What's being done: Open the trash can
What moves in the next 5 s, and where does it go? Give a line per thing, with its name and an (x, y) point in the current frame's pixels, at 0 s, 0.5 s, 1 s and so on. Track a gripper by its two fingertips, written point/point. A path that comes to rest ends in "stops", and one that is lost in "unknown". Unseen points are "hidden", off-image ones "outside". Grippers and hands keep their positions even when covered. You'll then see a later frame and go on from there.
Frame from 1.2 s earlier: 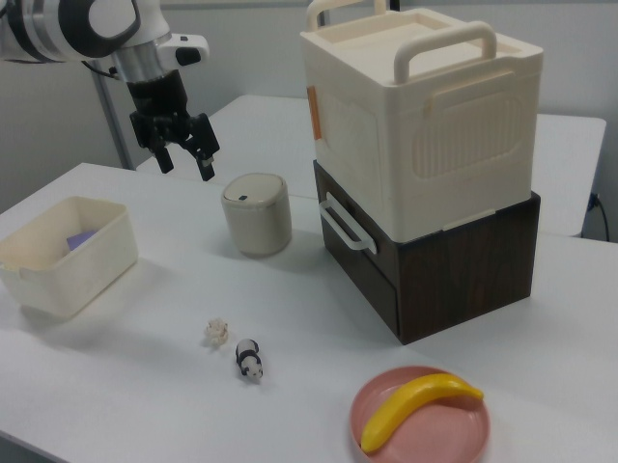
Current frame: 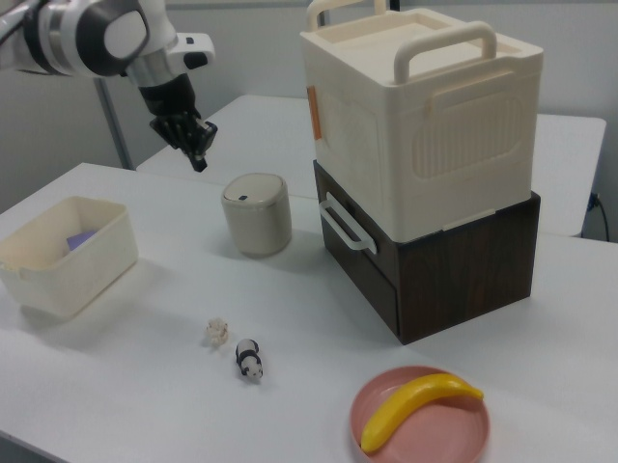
small cream trash can: (257, 214) (257, 214) (257, 214) (257, 214) (257, 214) (257, 214) (258, 205) (259, 200) stops
gripper: (201, 168)/(201, 168) (231, 173)/(230, 173) (238, 180)/(237, 180) (239, 189)/(239, 189) (243, 195)/(243, 195) (244, 197)/(244, 197) (244, 179)/(243, 179) (234, 166)/(207, 165) (218, 159)/(177, 155) (213, 162)/(175, 154) unknown

